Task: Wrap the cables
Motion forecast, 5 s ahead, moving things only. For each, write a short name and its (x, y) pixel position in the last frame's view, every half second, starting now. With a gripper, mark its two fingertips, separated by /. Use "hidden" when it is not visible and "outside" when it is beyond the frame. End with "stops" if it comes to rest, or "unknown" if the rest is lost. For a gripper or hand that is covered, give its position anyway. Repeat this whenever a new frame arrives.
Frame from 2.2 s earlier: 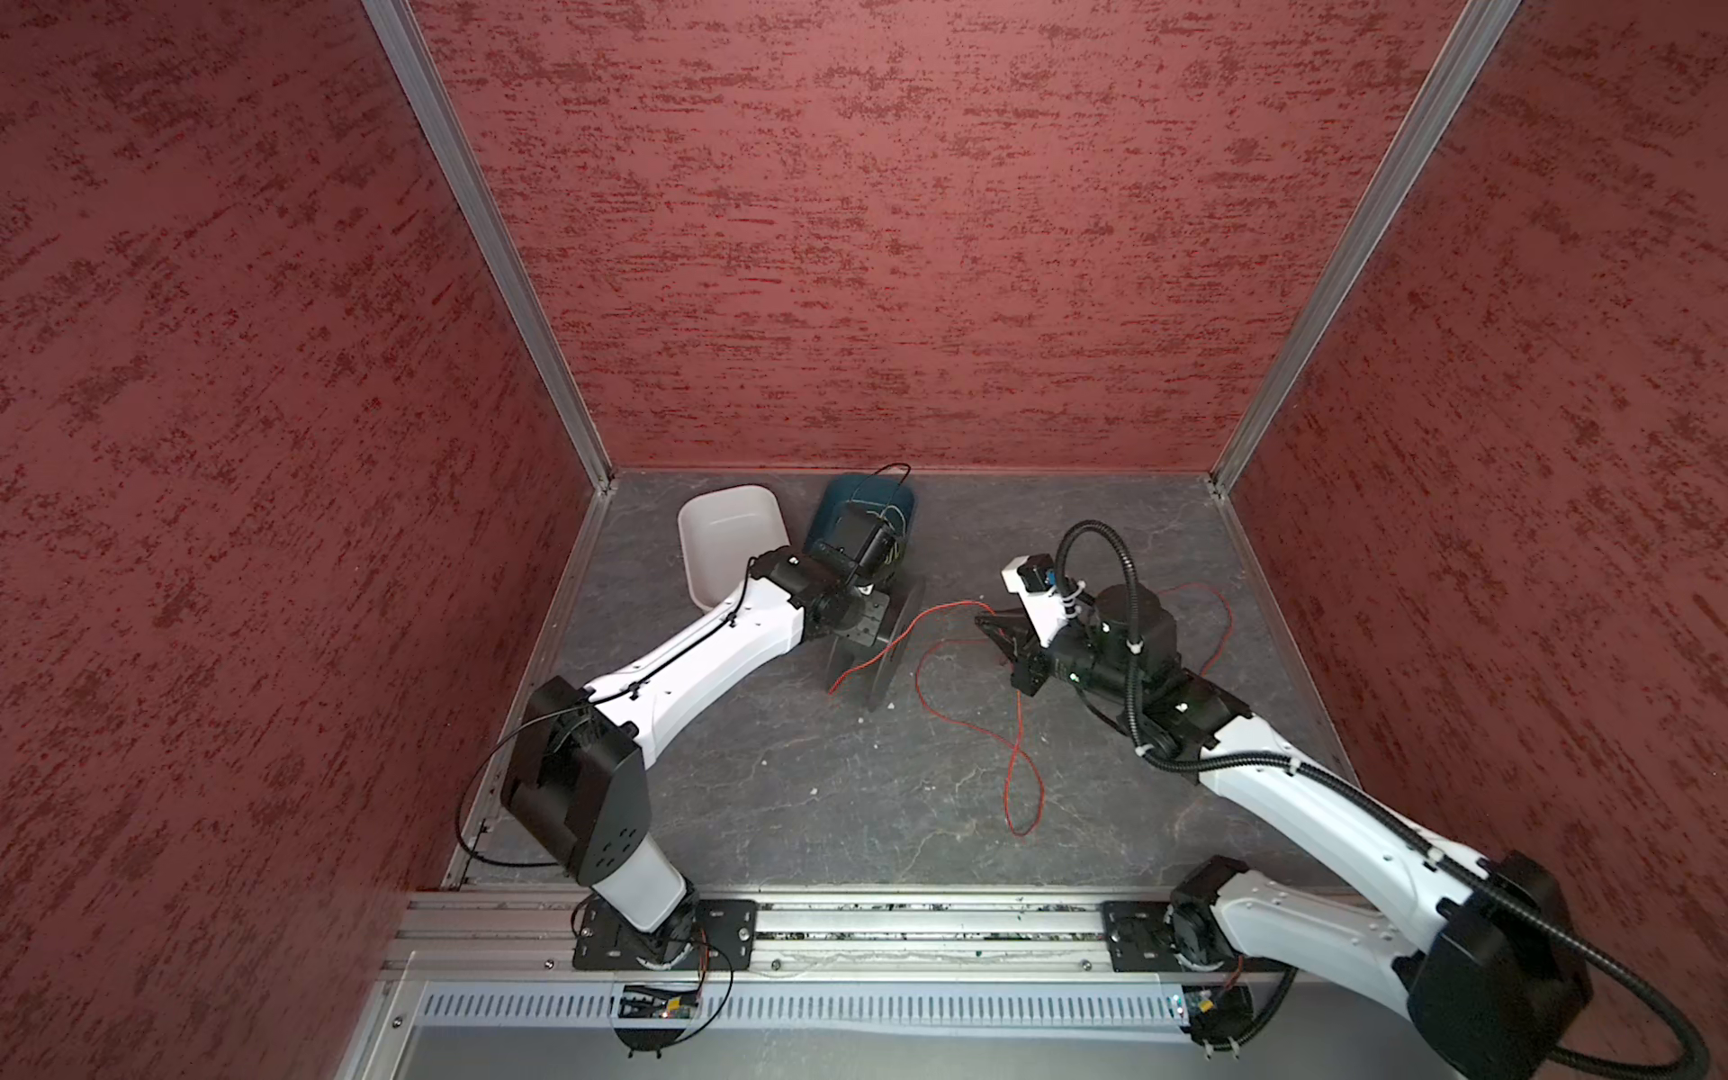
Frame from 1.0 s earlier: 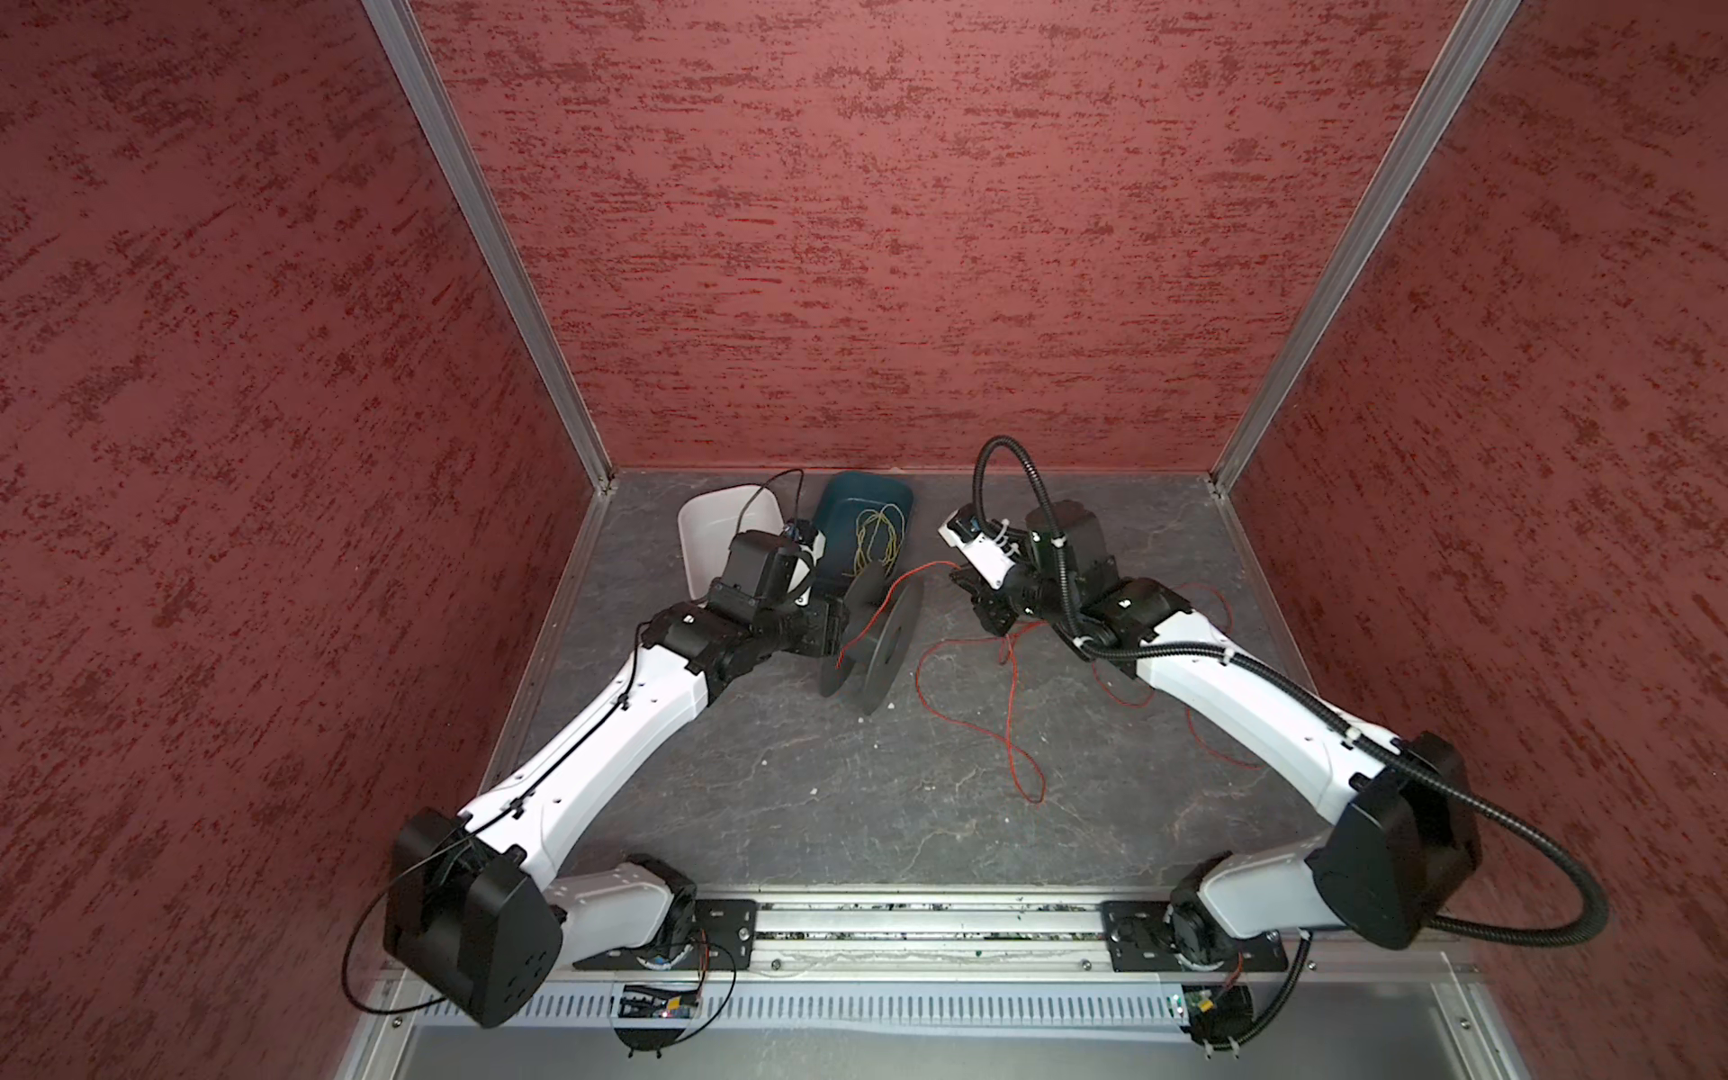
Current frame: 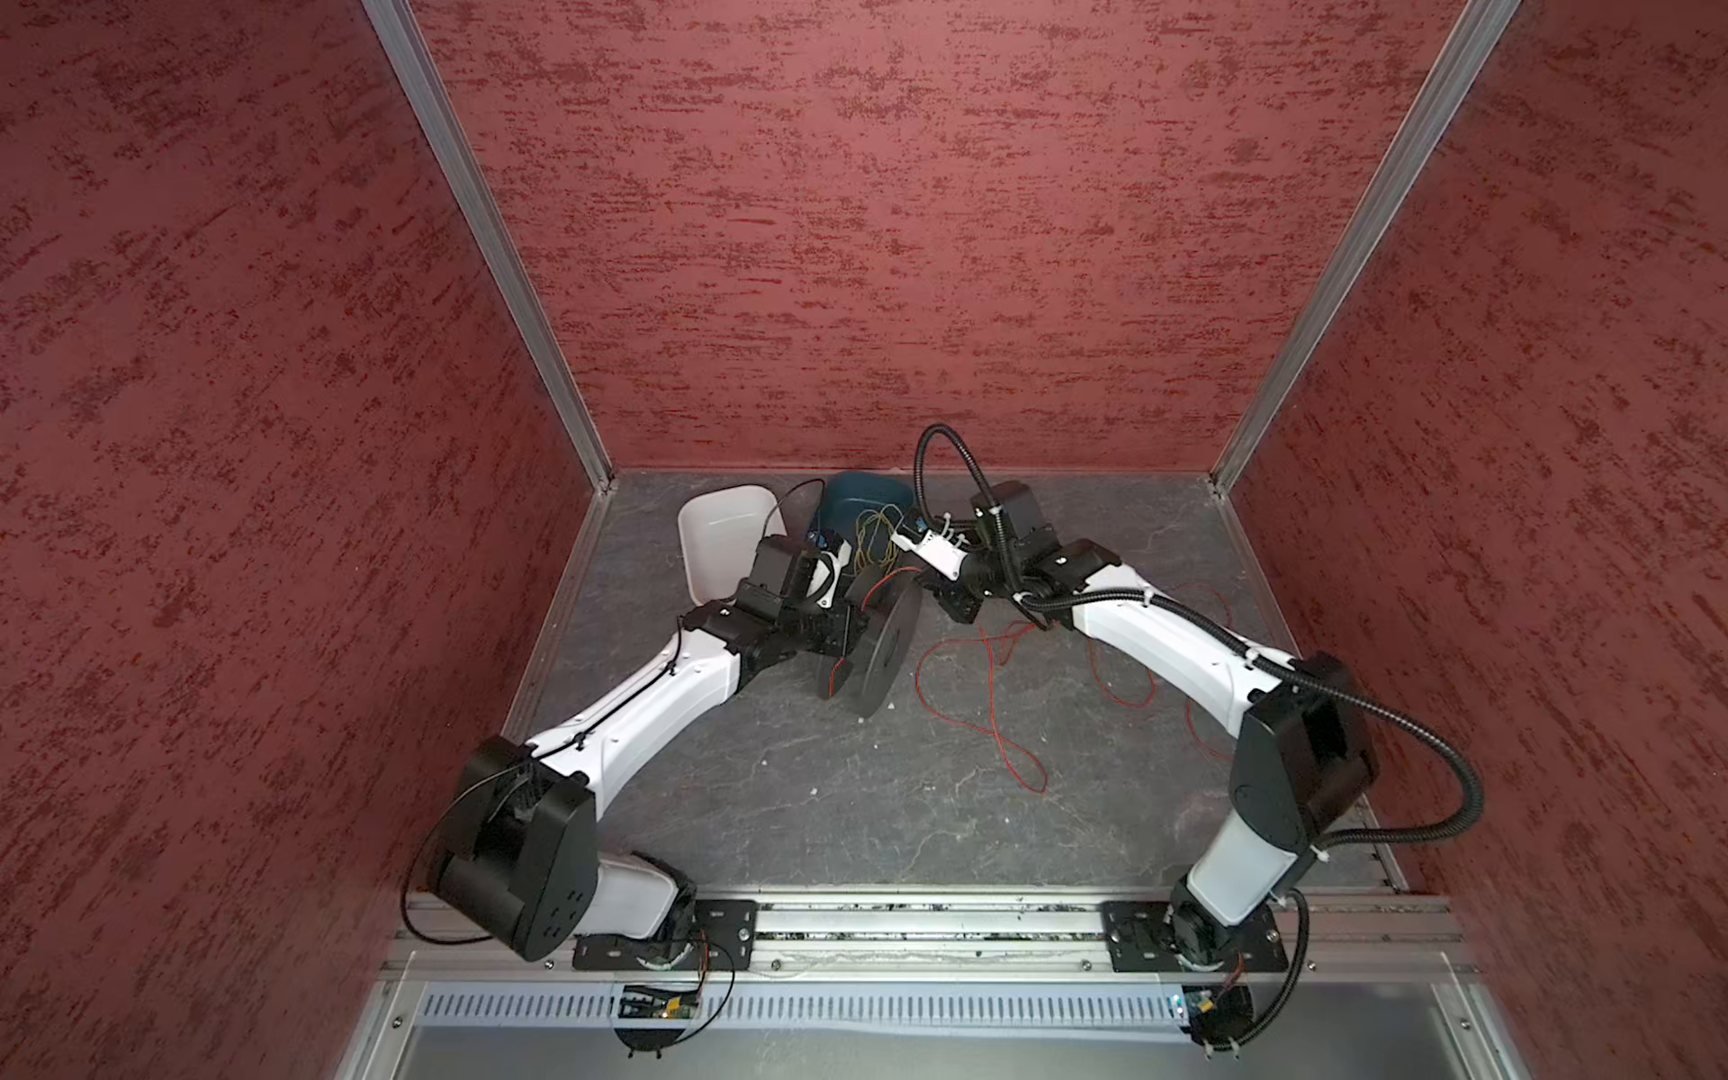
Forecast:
grey cable spool: (869, 645) (866, 651) (863, 657) (848, 648) (829, 622) (825, 599) (827, 570) (827, 544) (826, 529) (830, 527) (833, 543)
thin red cable: (1012, 670) (1010, 668) (1008, 667) (1004, 664) (997, 643) (1005, 641) (1020, 642) stops
robot's left gripper: (844, 618)/(866, 623) (853, 608)/(865, 611) (850, 614)/(853, 614) (825, 608)/(828, 608) (805, 583)/(808, 584) (802, 579)/(805, 579) (779, 548)/(781, 547) (779, 521)/(781, 520) (780, 511)/(783, 510) (787, 512)/(789, 510) (797, 523)/(800, 522)
robot's right gripper: (916, 582)/(917, 580) (900, 579)/(901, 578) (892, 575)/(892, 574) (901, 610)/(924, 576) (931, 660)/(950, 641) (973, 638)/(974, 637) (947, 627)/(948, 627) (908, 656)/(908, 656) (860, 655)/(860, 654) (832, 651)/(833, 650) (841, 625)/(842, 625)

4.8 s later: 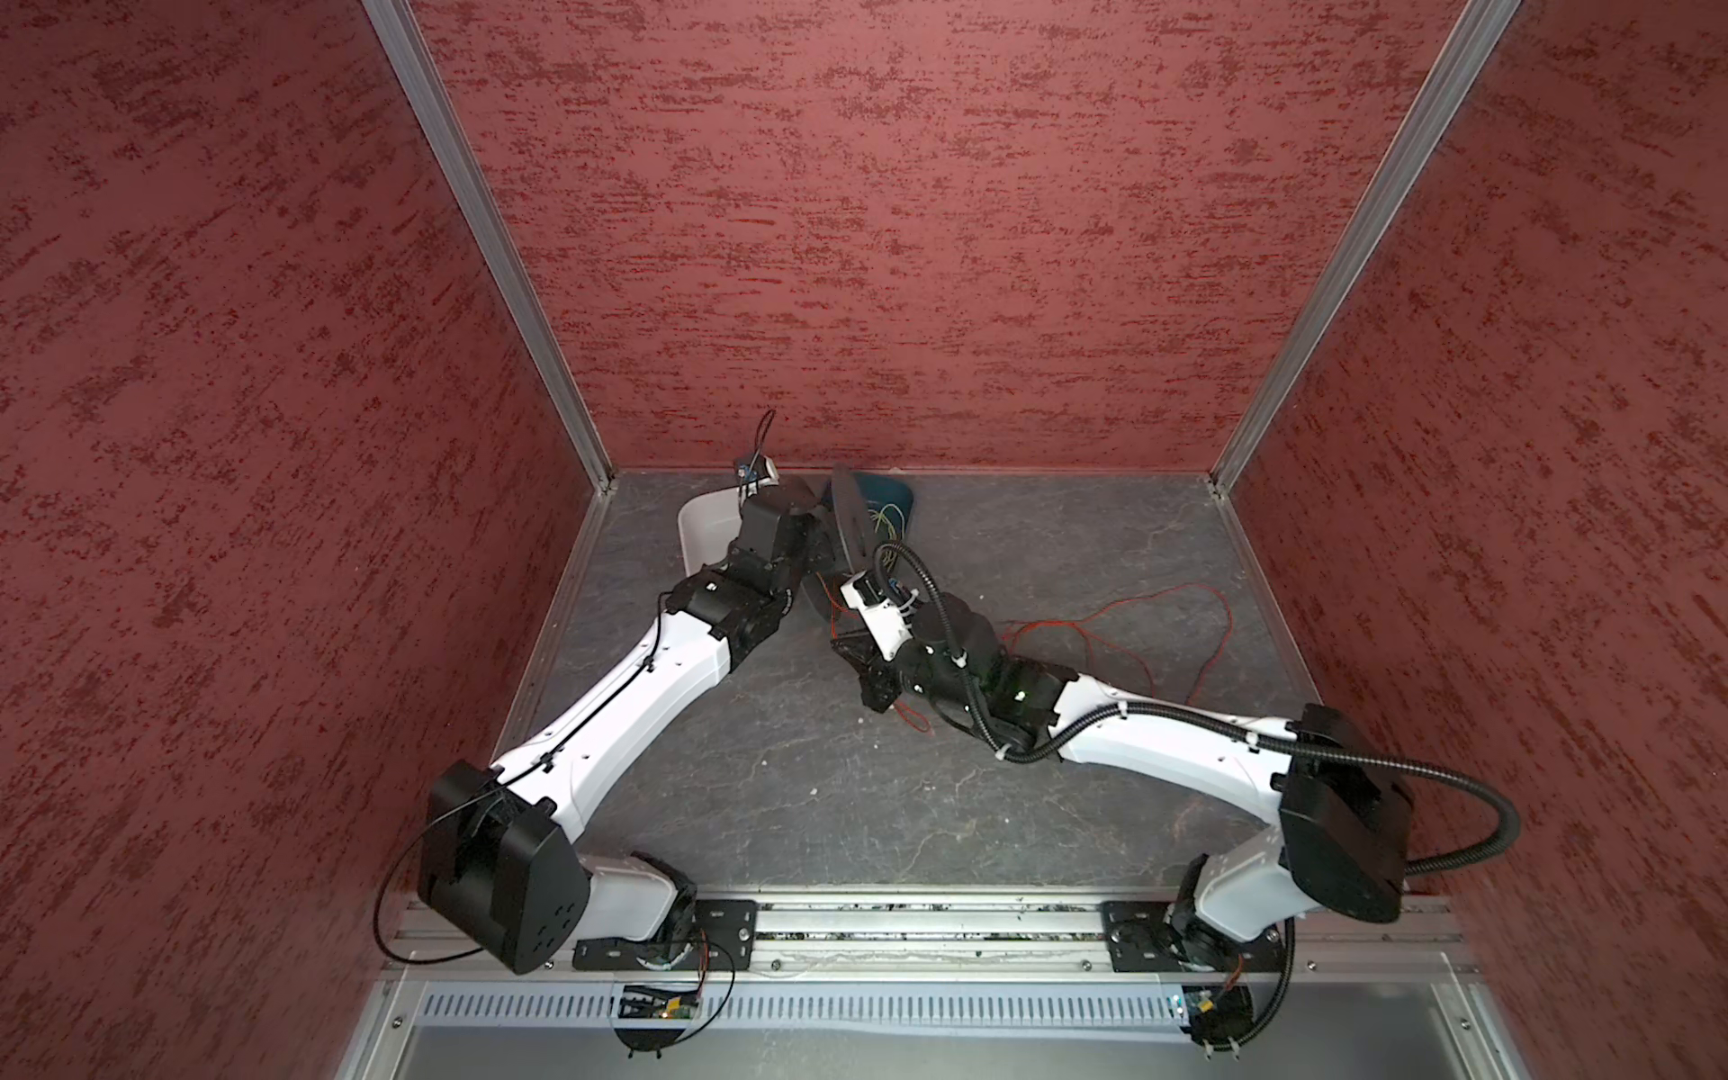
grey cable spool: (832, 535) (835, 555) (839, 569) (842, 590) (838, 613) (850, 636) (851, 620) (843, 605) (834, 591) (826, 574) (820, 550)
robot's left gripper: (796, 522)/(798, 521) (805, 520)/(808, 520) (819, 534)/(822, 534) (823, 553)/(826, 553) (820, 572)/(823, 573) (842, 595)/(845, 596) (835, 580)/(838, 581) (795, 555)/(798, 555) (795, 555)/(798, 555) (792, 552)/(795, 552) (766, 531)/(768, 530)
robot's right gripper: (832, 647)/(832, 647) (854, 597)/(855, 596) (873, 589)/(874, 588) (887, 605)/(902, 592) (923, 587)/(934, 577) (933, 537)/(936, 534) (921, 574)/(922, 573) (925, 602)/(937, 591) (927, 610)/(937, 602) (930, 644)/(931, 643) (912, 653)/(913, 653)

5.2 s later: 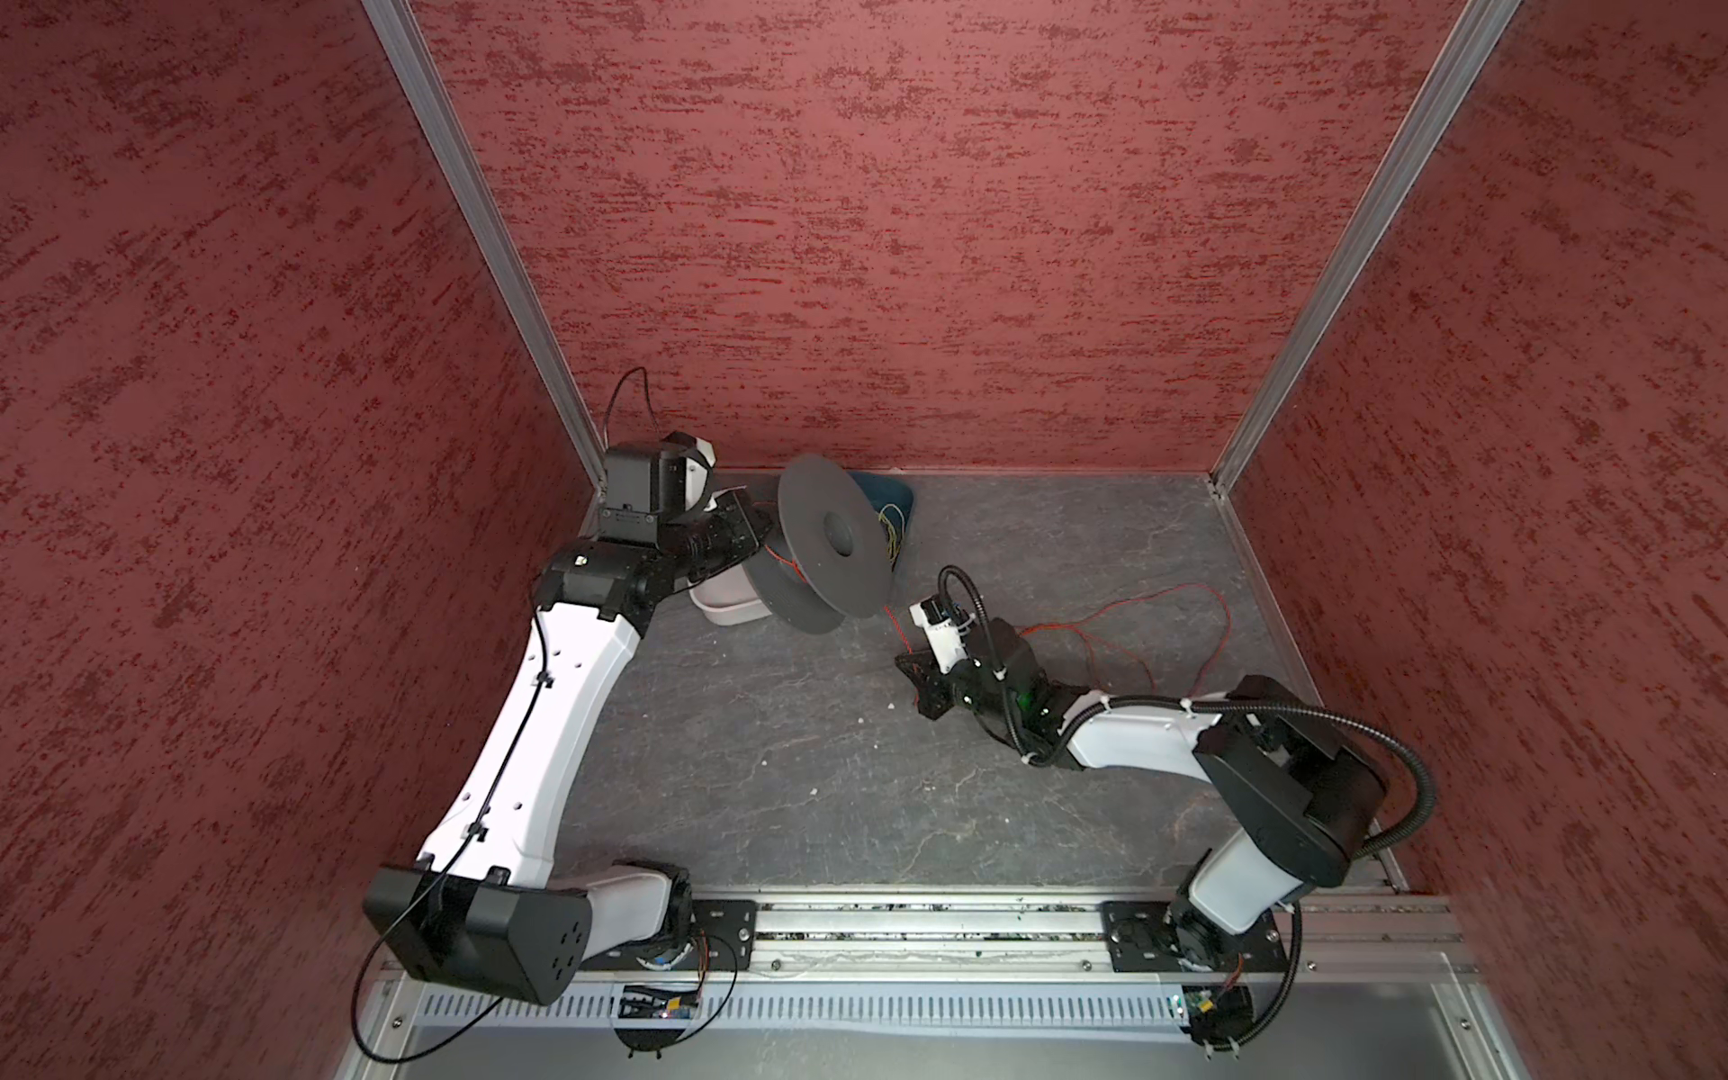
grey cable spool: (818, 543) (815, 538) (828, 550) (839, 566) (849, 581) (852, 599) (853, 605) (845, 598) (842, 578) (840, 564) (842, 559)
thin red cable: (1018, 632) (1006, 633) (999, 636) (998, 634) (995, 631) (988, 633) stops
robot's left gripper: (766, 521)/(769, 520) (762, 517)/(765, 516) (780, 526)/(783, 526) (810, 529)/(813, 529) (832, 541)/(835, 541) (836, 559)/(839, 559) (844, 566)/(846, 567) (823, 557)/(825, 558) (802, 534)/(805, 534) stops
robot's right gripper: (898, 661)/(899, 660) (854, 677)/(855, 676) (843, 662)/(844, 661) (880, 619)/(881, 618) (902, 573)/(911, 567) (915, 552)/(917, 551) (918, 547)/(921, 545) (926, 590)/(935, 584) (927, 635)/(951, 615) (934, 639)/(957, 617) (907, 626)/(922, 606)

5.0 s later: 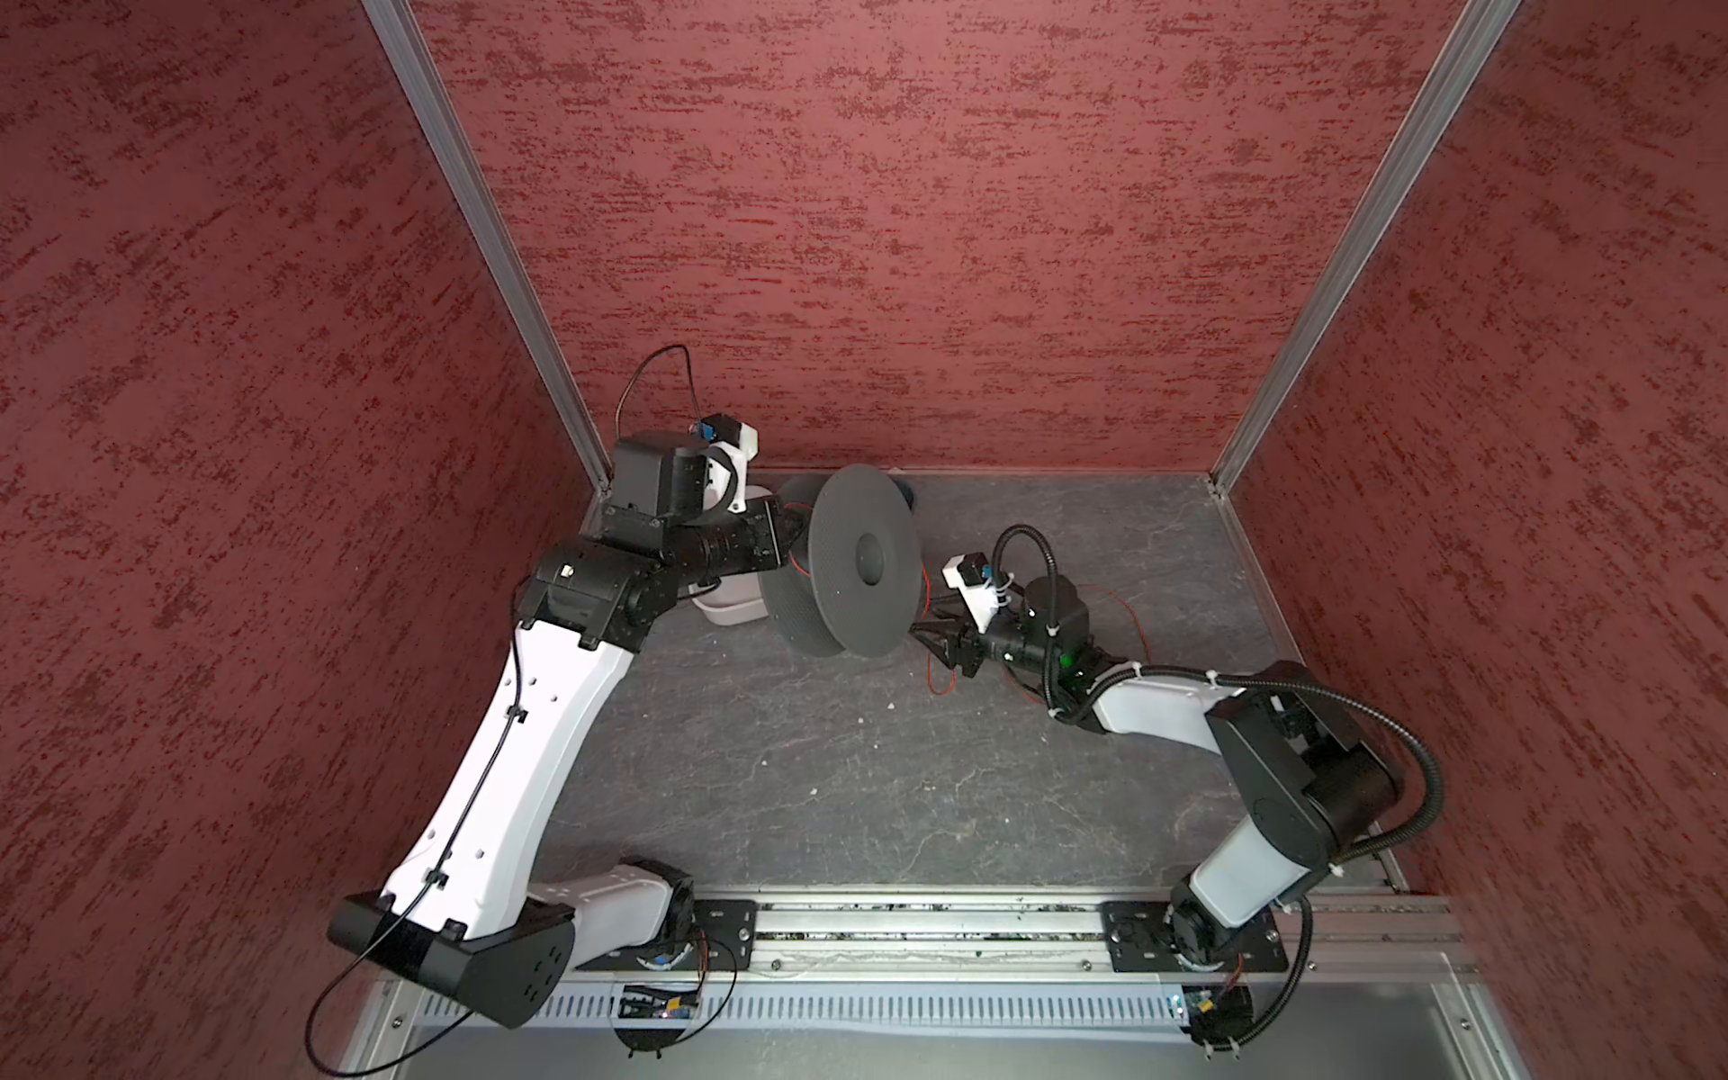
grey cable spool: (842, 559) (821, 545) (817, 546) (814, 567) (815, 590) (825, 607) (834, 624) (835, 619) (839, 588) (830, 585) (774, 575)
thin red cable: (980, 626) (972, 626) (951, 647) (941, 658) (940, 656) (940, 647) (940, 622) (941, 614) (948, 605) (946, 605) (930, 586)
robot's left gripper: (798, 523)/(801, 522) (775, 516)/(777, 515) (764, 518)/(767, 517) (777, 532)/(780, 532) (793, 547)/(796, 547) (806, 565)/(809, 565) (815, 581)/(818, 582) (805, 572)/(808, 573) (800, 552)/(803, 551) (795, 550)/(797, 549) (729, 544)/(731, 542)
robot's right gripper: (907, 626)/(922, 606) (896, 632)/(896, 631) (852, 684)/(853, 683) (812, 686)/(812, 685) (862, 632)/(864, 630) (872, 591)/(884, 583) (888, 549)/(902, 539) (893, 587)/(918, 569) (935, 615)/(970, 589) (936, 616)/(953, 605) (965, 598)/(966, 597)

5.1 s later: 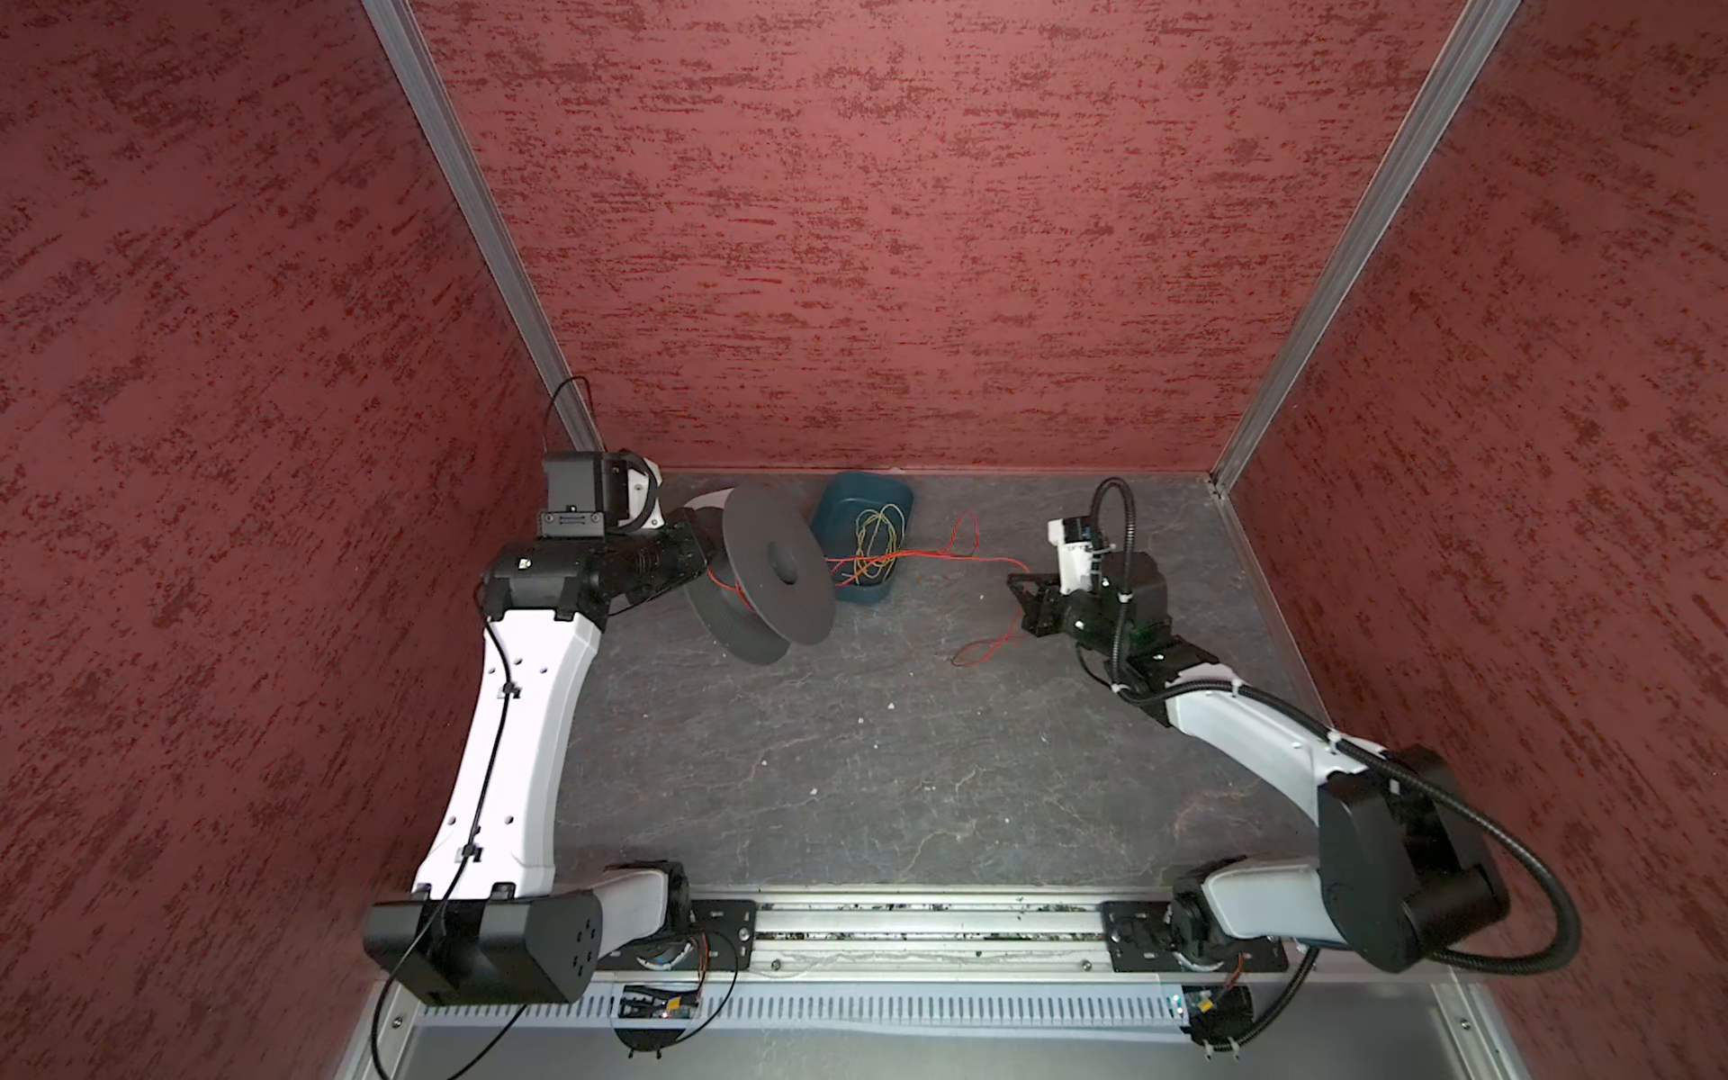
grey cable spool: (759, 572) (705, 594) (730, 602) (760, 607) (792, 601) (815, 587) (833, 586) (837, 584) (832, 582) (811, 582) (782, 584)
thin red cable: (926, 580) (961, 575) (968, 592) (971, 607) (960, 622) (941, 629) (958, 625) (962, 625) (963, 624) (972, 617) (986, 606)
robot's left gripper: (709, 548)/(711, 547) (652, 569)/(655, 568) (634, 579)/(637, 577) (725, 564)/(728, 564) (751, 560)/(754, 560) (774, 546)/(777, 546) (796, 541)/(799, 542) (800, 538)/(803, 538) (800, 538)/(803, 538) (702, 530)/(705, 530) (675, 556)/(677, 555)
robot's right gripper: (1009, 578)/(1010, 578) (1186, 558)/(1187, 559) (1257, 560)/(1274, 571) (1210, 545)/(1274, 580) (1105, 552)/(1160, 563) (966, 604)/(997, 612) (913, 637)/(931, 652) (874, 656)/(885, 667) (875, 657)/(875, 657) (970, 604)/(970, 605) (1131, 569)/(1131, 570)

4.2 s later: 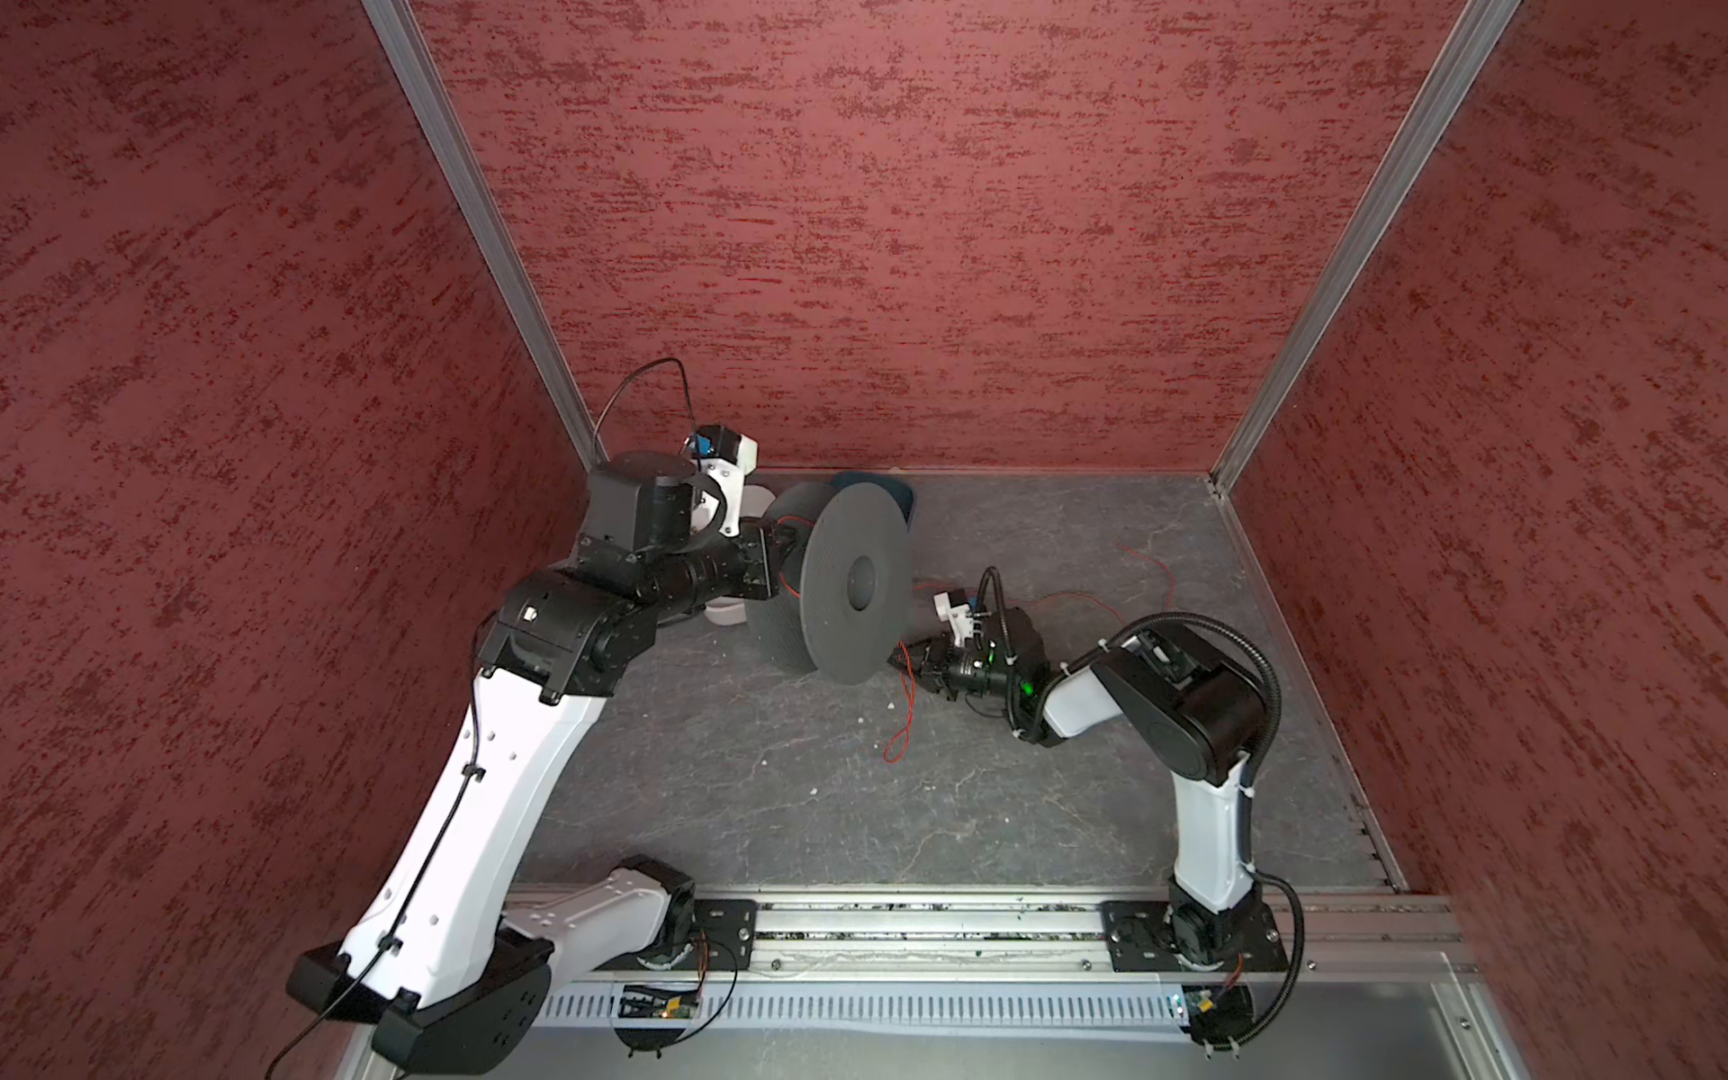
grey cable spool: (829, 580) (800, 583) (770, 585) (764, 578) (793, 568) (824, 570) (825, 566) (817, 556) (800, 535) (788, 537) (785, 539)
thin red cable: (964, 624) (977, 612) (991, 601) (996, 605) (994, 611) (994, 613) (1014, 617) (1008, 613) (998, 617) (977, 637) (967, 639)
robot's left gripper: (791, 536)/(794, 536) (671, 540)/(674, 538) (685, 558)/(687, 556) (712, 550)/(715, 549) (735, 532)/(738, 531) (778, 533)/(780, 533) (780, 530)/(783, 529) (765, 524)/(768, 523) (748, 502)/(750, 501) stops
robot's right gripper: (889, 652)/(889, 653) (1030, 584)/(1031, 584) (1167, 578)/(1168, 579) (1193, 589)/(1198, 598) (1174, 579)/(1195, 608) (1052, 574)/(1085, 584) (966, 636)/(994, 618) (940, 642)/(951, 632) (915, 661)/(915, 660) (852, 681)/(852, 680) (831, 698)/(831, 696)

